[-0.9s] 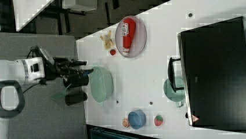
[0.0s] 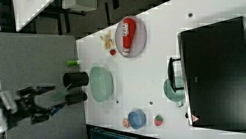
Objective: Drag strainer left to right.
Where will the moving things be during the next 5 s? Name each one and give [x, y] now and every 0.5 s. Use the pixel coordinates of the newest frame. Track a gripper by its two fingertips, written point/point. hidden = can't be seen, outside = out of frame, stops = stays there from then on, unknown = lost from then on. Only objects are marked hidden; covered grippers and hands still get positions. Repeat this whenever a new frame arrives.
green oval strainer: [101, 84] [101, 84] [101, 84] [102, 84] [107, 84] [113, 84] [119, 83] [130, 79] [137, 77] [141, 76] [144, 76]
black robot gripper: [55, 88]/[65, 104] [72, 85]/[79, 101] [89, 83]/[93, 98] [104, 81]/[106, 95] [110, 80]/[113, 94] [117, 79]/[120, 94] [123, 78]/[127, 93] [136, 74]/[140, 90] [144, 73]/[147, 90] [148, 74]/[151, 91] [150, 75]/[152, 92]

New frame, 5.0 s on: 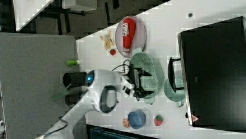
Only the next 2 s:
black robot gripper: [152, 75]/[154, 92] [127, 78]/[131, 94] [102, 80]/[108, 97] [81, 83]/[88, 99] [88, 84]/[96, 101]

